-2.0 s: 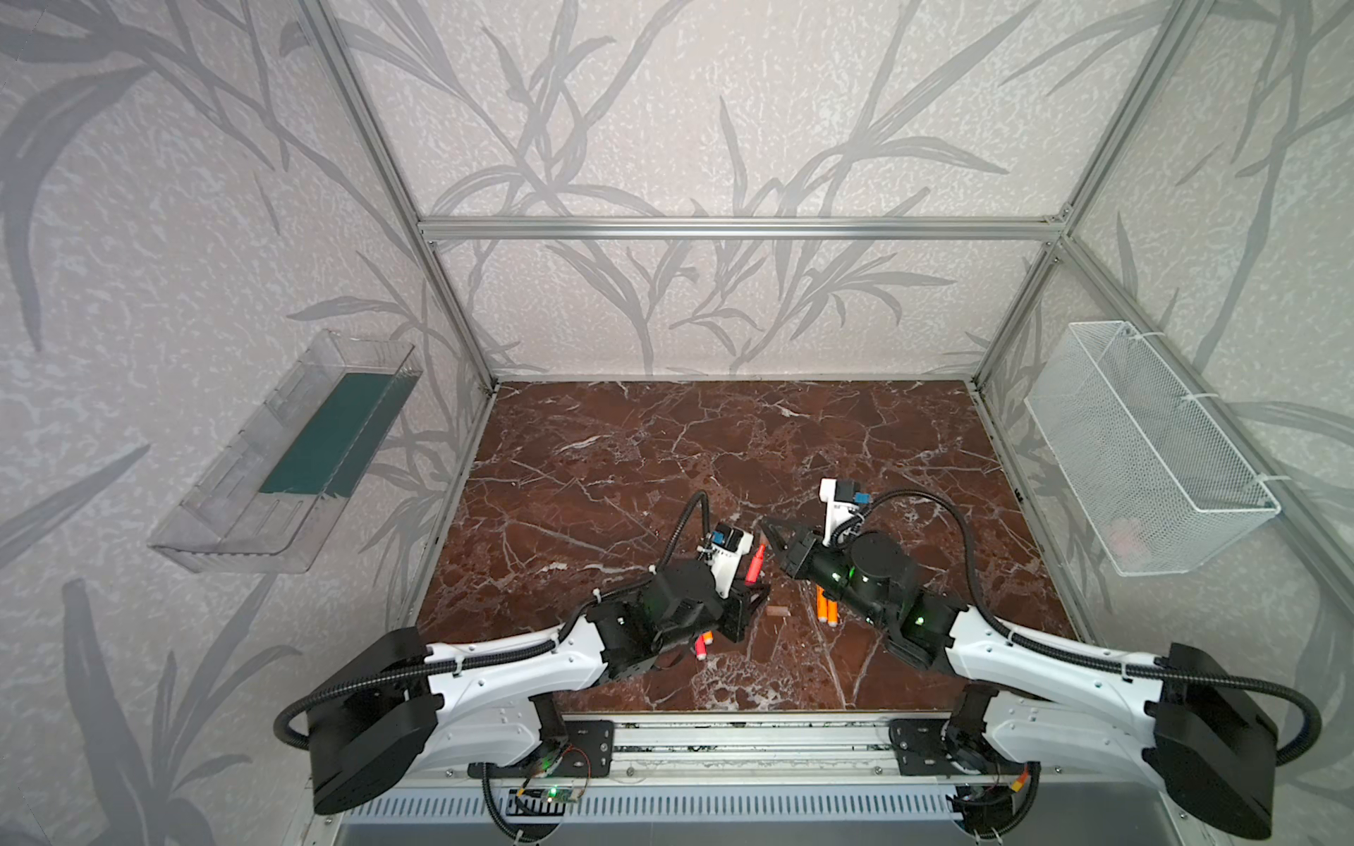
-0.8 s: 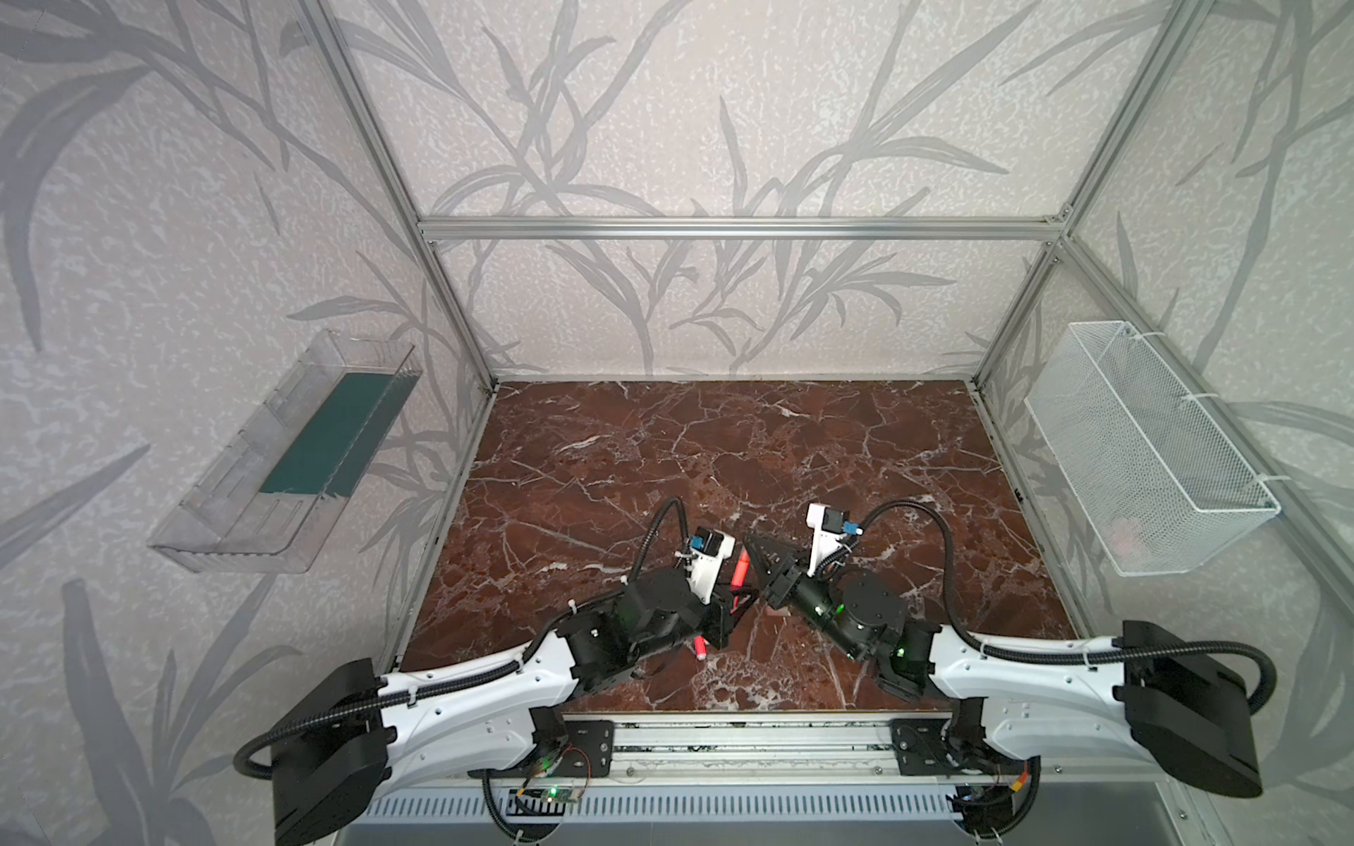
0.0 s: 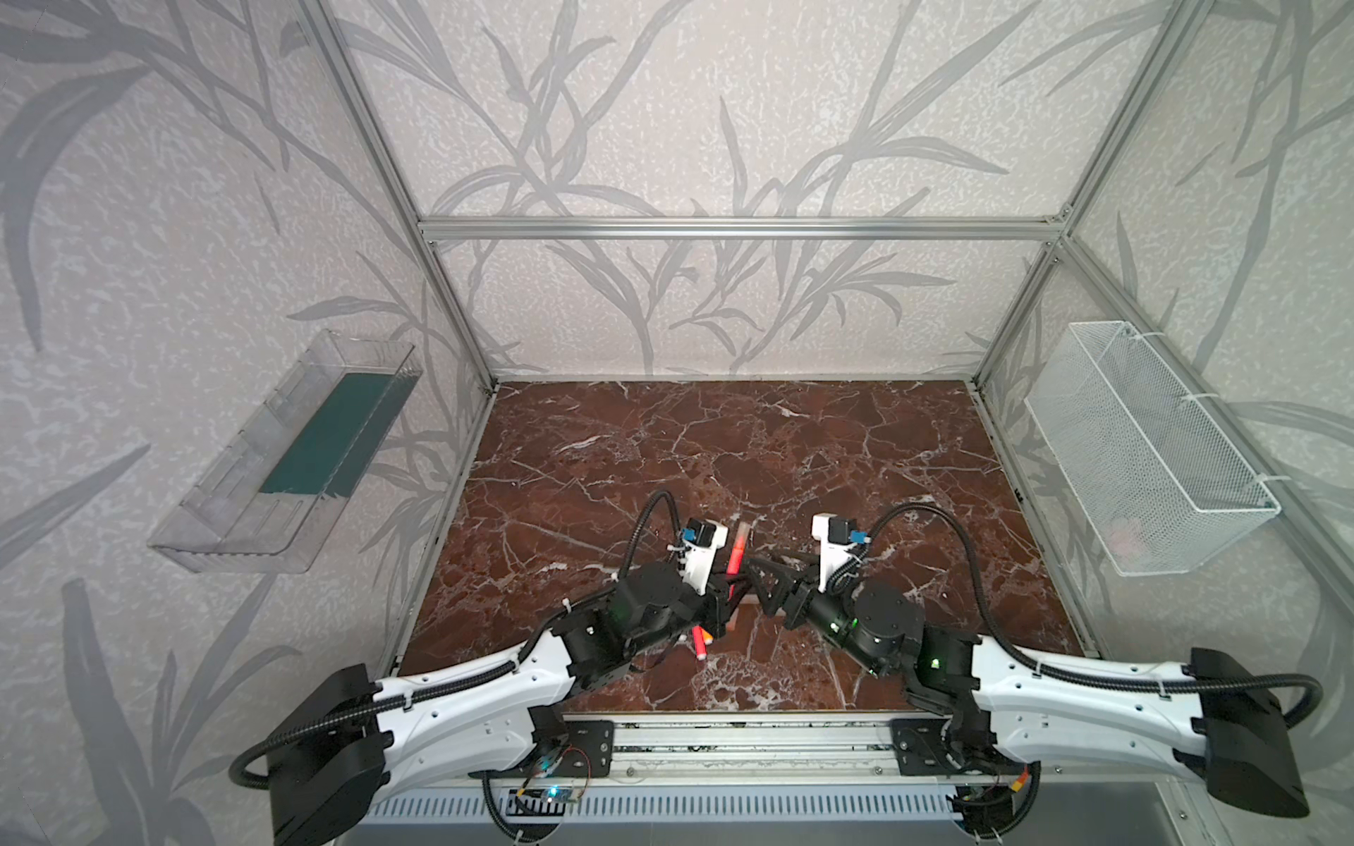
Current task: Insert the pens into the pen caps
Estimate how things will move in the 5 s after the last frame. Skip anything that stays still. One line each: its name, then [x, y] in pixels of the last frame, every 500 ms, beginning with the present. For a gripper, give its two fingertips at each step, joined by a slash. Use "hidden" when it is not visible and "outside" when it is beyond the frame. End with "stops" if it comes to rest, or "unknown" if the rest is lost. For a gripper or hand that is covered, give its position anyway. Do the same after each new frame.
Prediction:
pink pen: [732, 567] [737, 571] [740, 574] [741, 575] [741, 579] [740, 584] [739, 584] [734, 584] [728, 582] [736, 584] [747, 590]
translucent pink pen cap: [743, 533] [747, 539] [750, 544] [751, 546] [753, 551] [755, 558] [755, 560] hidden hidden hidden [759, 554]

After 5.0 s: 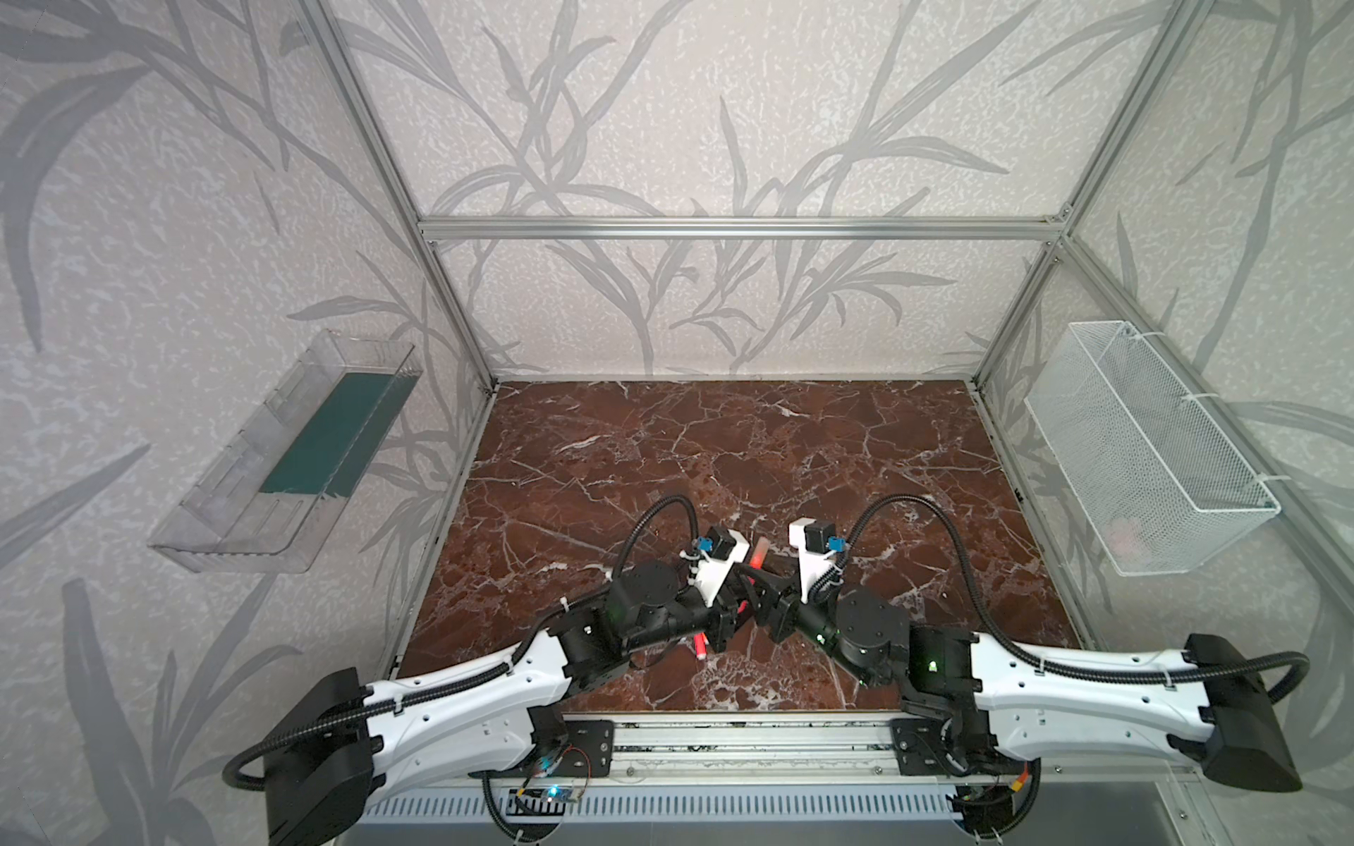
pink pen: [747, 590] [753, 586] [764, 584] [774, 582] [790, 585] [803, 593] stops
translucent pink pen cap: [759, 554] [764, 556] [775, 550] [787, 544] hidden hidden hidden hidden hidden [793, 556] [793, 556]
left gripper: [736, 586]/[753, 601] [743, 584]/[759, 601] [746, 592]/[770, 606] [750, 600]/[781, 611] [727, 593]/[759, 594] [696, 580]/[721, 578] [674, 583]/[696, 587] [663, 595]/[685, 602] [657, 608]/[678, 614] [661, 619]/[684, 623] [670, 621]/[693, 625]
right gripper: [751, 569]/[745, 582] [759, 569]/[753, 584] [770, 562]/[763, 576] [781, 555]/[773, 568] [795, 562]/[783, 570] [801, 574]/[784, 578] [801, 580]/[783, 584] [802, 576]/[783, 580] [805, 567]/[787, 571] [816, 561]/[799, 566] [815, 559]/[798, 564]

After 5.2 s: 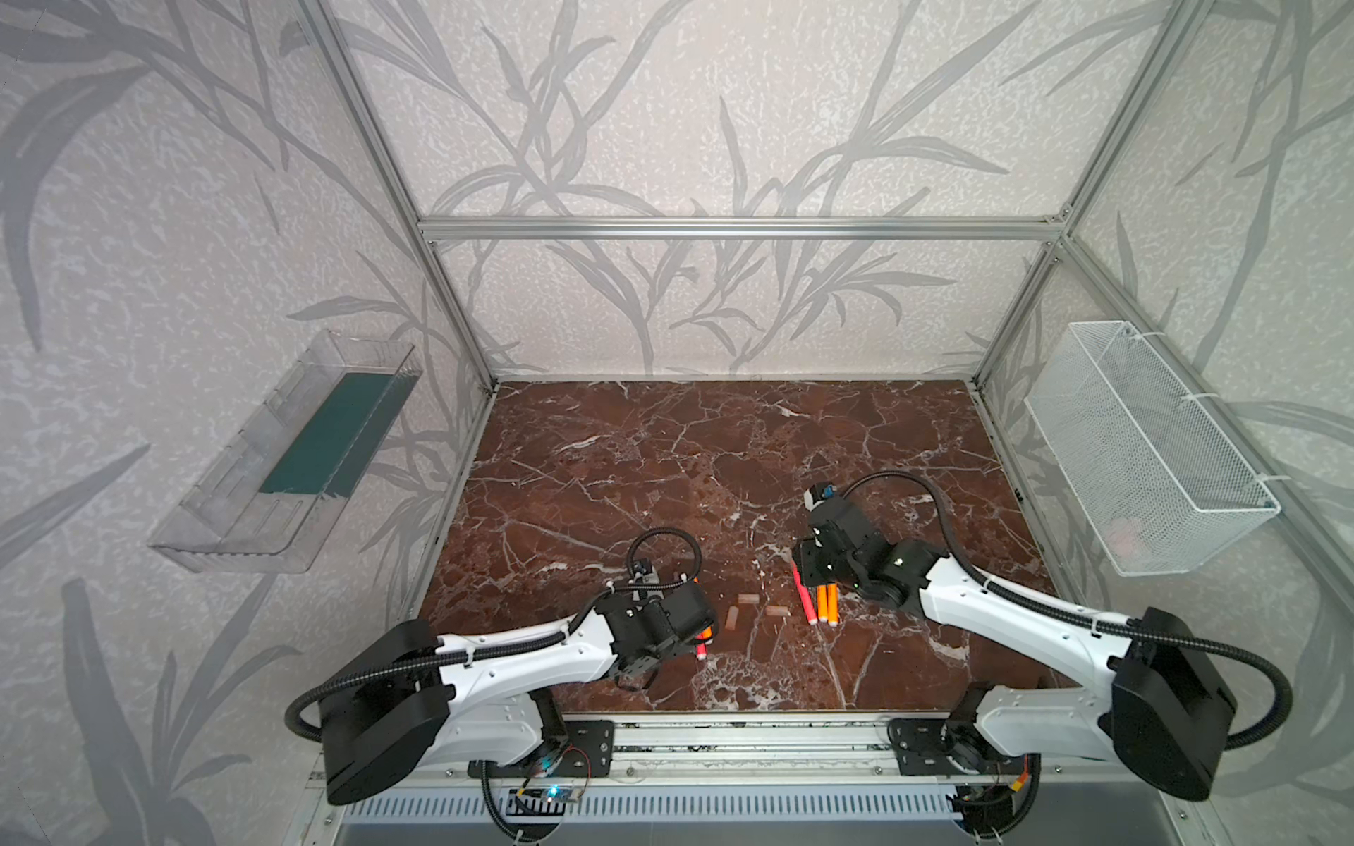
purple pen: hidden hidden hidden hidden hidden hidden [669, 541] [704, 546] [728, 554] [737, 557] [739, 562]
left gripper: [673, 620]/[696, 624] [675, 618]/[696, 622] [680, 614]/[696, 616] [683, 613]/[696, 615] [683, 608]/[696, 610] [681, 585]/[694, 587] [667, 570]/[683, 571] [695, 573]/[712, 574] [718, 578]/[733, 582] [727, 579]/[742, 583] [729, 581]/[744, 586]
right gripper: [812, 558]/[795, 563] [812, 558]/[795, 563] [812, 558]/[795, 563] [812, 558]/[795, 563] [816, 557]/[799, 561] [813, 551]/[796, 557] [783, 555]/[770, 564] [765, 555]/[752, 564] [756, 551]/[743, 561] [750, 544]/[739, 553] [748, 535]/[740, 545]

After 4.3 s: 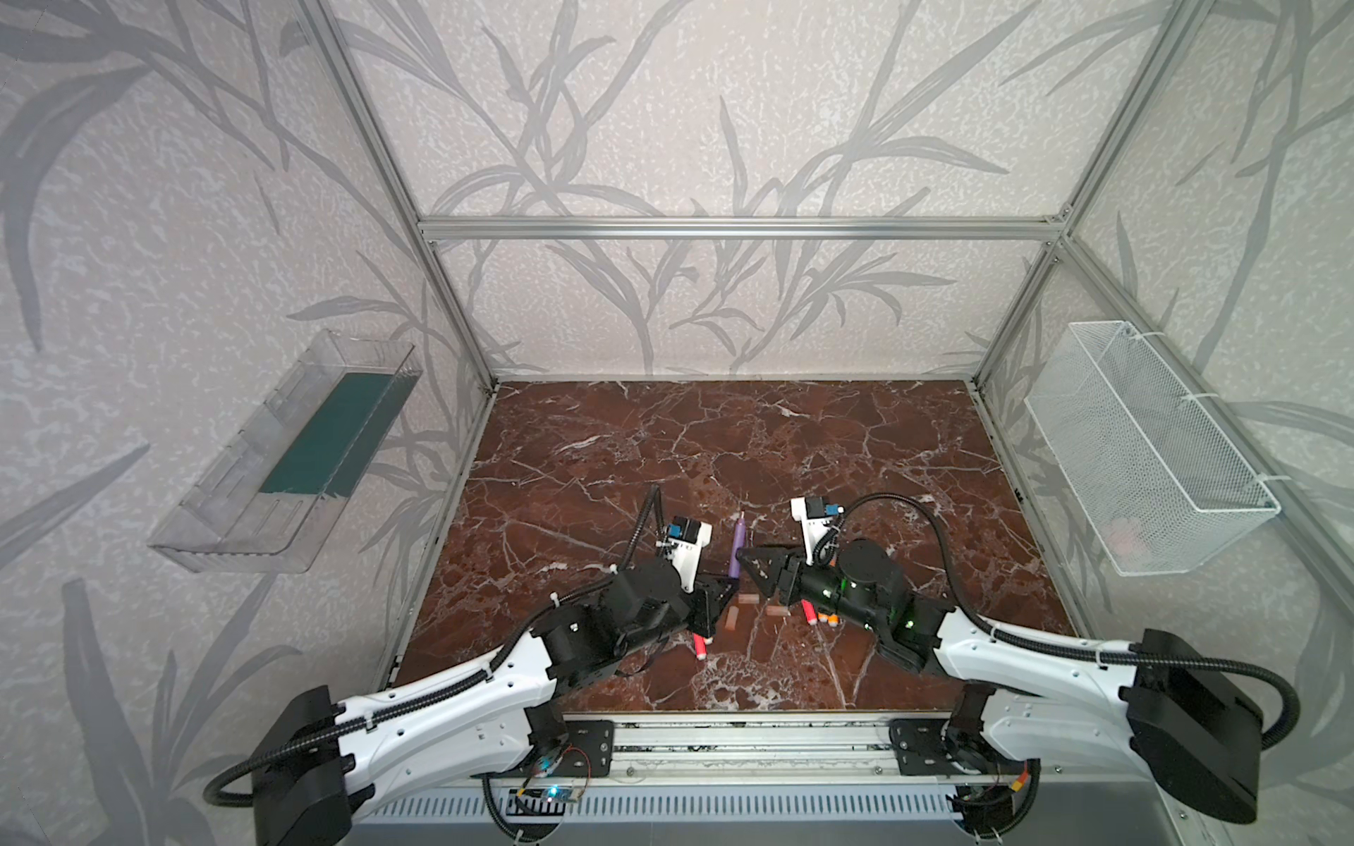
purple pen: [736, 554] [738, 559] [740, 565] [737, 569] [732, 572] [712, 572] [678, 570] [662, 570] [659, 571] stops
left gripper: [726, 577]/[741, 582] [728, 580]/[743, 584] [731, 583]/[746, 587] [730, 584]/[747, 589] [727, 584]/[745, 590] [705, 582]/[722, 588] [672, 580]/[688, 583] [656, 580]/[673, 582] [652, 582]/[669, 584] stops
right gripper: [751, 548]/[738, 556] [749, 539]/[739, 548] [748, 530]/[740, 540] [742, 534]/[735, 544] [735, 544]/[726, 553] [746, 556]/[736, 566] [769, 573]/[757, 582] [778, 585]/[765, 593] [777, 593]/[764, 601] [777, 602]/[762, 609] [779, 605]/[764, 611]

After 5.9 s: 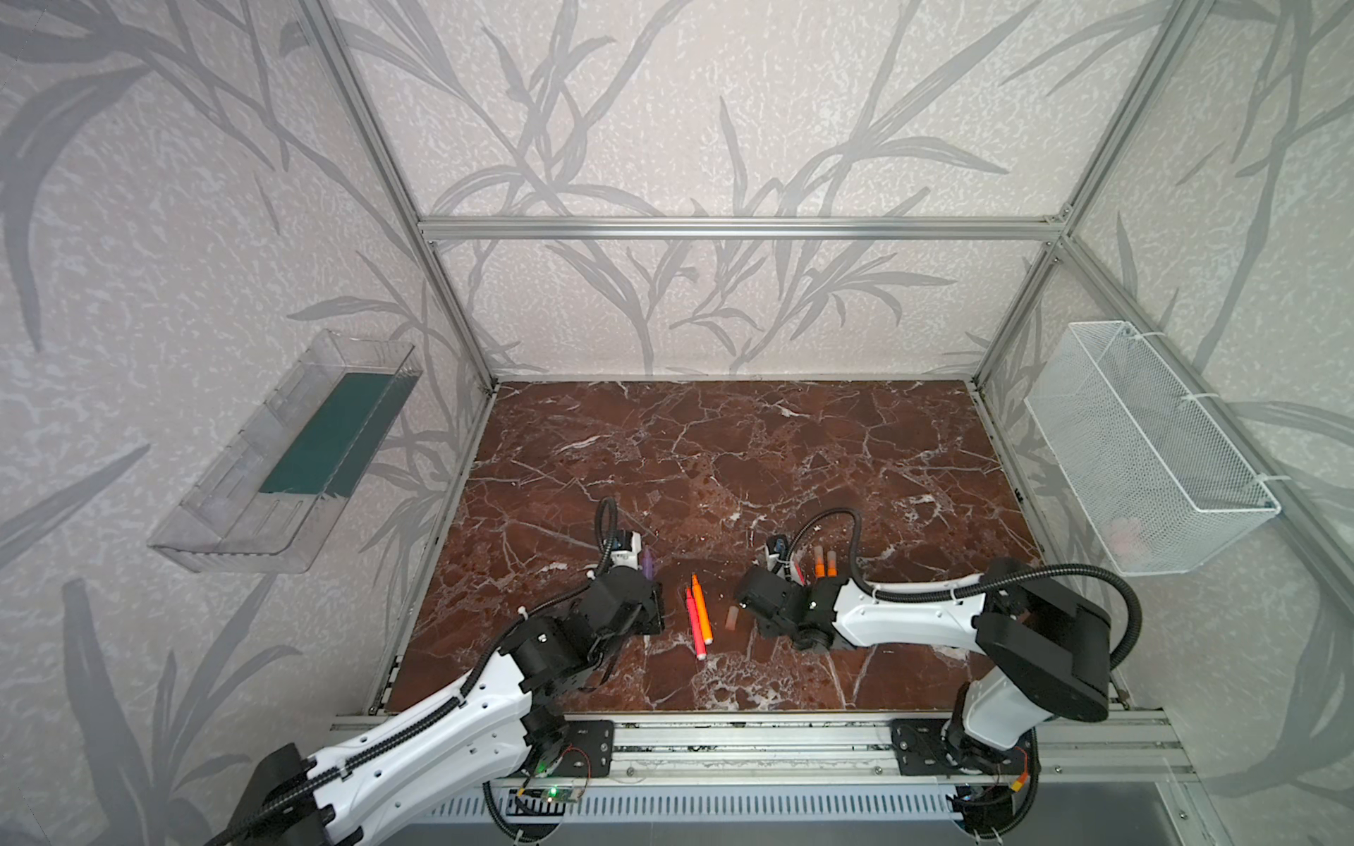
purple pen: [647, 575] [647, 575] [667, 573] [710, 577] [735, 585] [741, 586] [743, 585] [741, 583] stops
translucent pen cap: hidden hidden hidden [785, 544] [787, 536] [772, 530] [756, 526] [747, 526] [740, 532] [737, 536] [735, 542]
left gripper: [641, 584]/[658, 586] [641, 584]/[658, 586] [661, 584]/[678, 586] [704, 588]/[721, 592] [728, 594]/[747, 600] stops
right gripper: [770, 607]/[757, 611] [768, 607]/[757, 611] [774, 581]/[763, 585] [788, 538]/[781, 546] [791, 527]/[785, 538] [776, 523]/[770, 533] [760, 519]/[754, 530] [751, 520]/[745, 531] [745, 526]/[738, 536] stops

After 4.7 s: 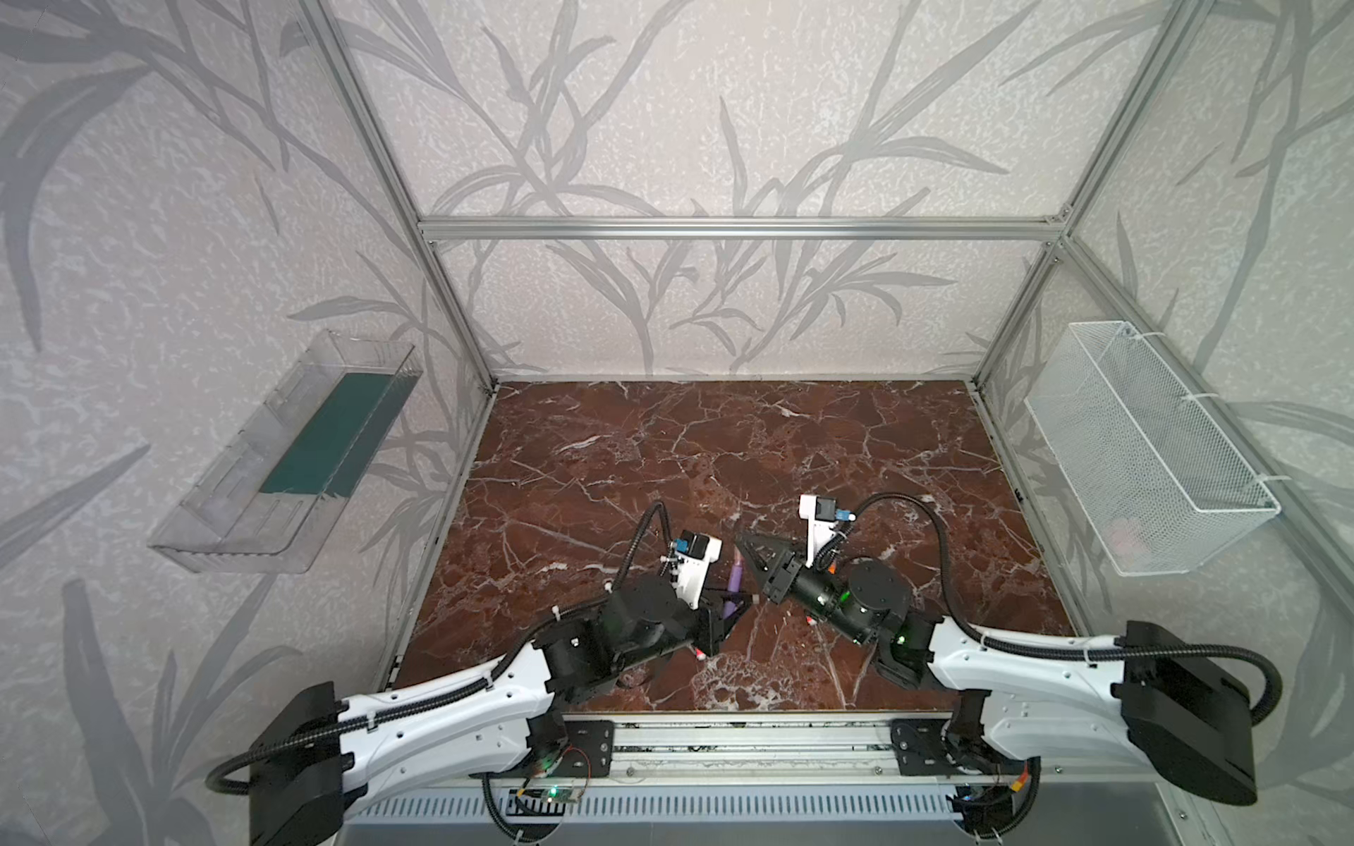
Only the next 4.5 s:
translucent pen cap: [736, 537] [734, 546] [748, 545] [762, 544] [764, 540] [764, 537] [758, 550] [762, 563] stops
right gripper: [741, 531]/[734, 541] [741, 539]/[734, 550] [754, 537]/[748, 548] [768, 535]/[762, 546] [766, 531]/[760, 542] [764, 527]/[759, 540] [758, 538]/[754, 552] [764, 554]/[757, 567] stops

